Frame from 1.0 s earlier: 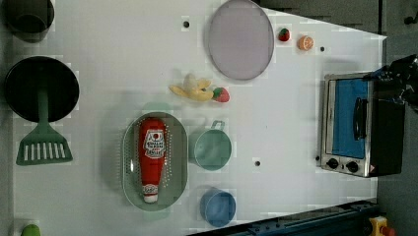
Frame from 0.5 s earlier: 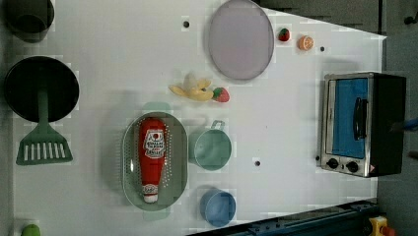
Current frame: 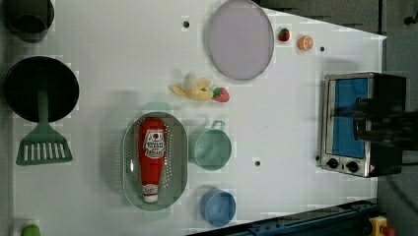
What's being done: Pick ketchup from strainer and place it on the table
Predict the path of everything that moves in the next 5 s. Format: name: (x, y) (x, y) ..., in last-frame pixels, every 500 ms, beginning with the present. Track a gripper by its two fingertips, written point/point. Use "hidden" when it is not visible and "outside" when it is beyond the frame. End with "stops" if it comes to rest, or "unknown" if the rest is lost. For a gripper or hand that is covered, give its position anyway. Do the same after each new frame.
red plush ketchup bottle: (152, 156) (152, 156) (152, 156) (152, 156) (153, 156) (152, 155) (154, 164) (186, 161) (226, 154) (300, 104) (338, 106)
robot gripper: (330, 113)/(342, 113) (224, 140)/(235, 139) (192, 146)/(205, 146) (159, 152)/(175, 152) (143, 152)/(164, 153) (142, 150)/(158, 151) (145, 154)/(158, 155) (174, 152)/(187, 153) (212, 146)/(225, 147) (288, 93)/(300, 93) (330, 95)/(341, 92)

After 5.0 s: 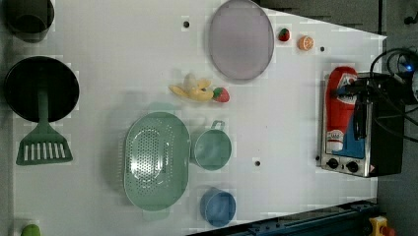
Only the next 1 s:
red plush ketchup bottle: (340, 105) (318, 115) (287, 121)
robot gripper: (331, 94)/(342, 91) (311, 104)/(322, 103) (281, 112)/(292, 112)

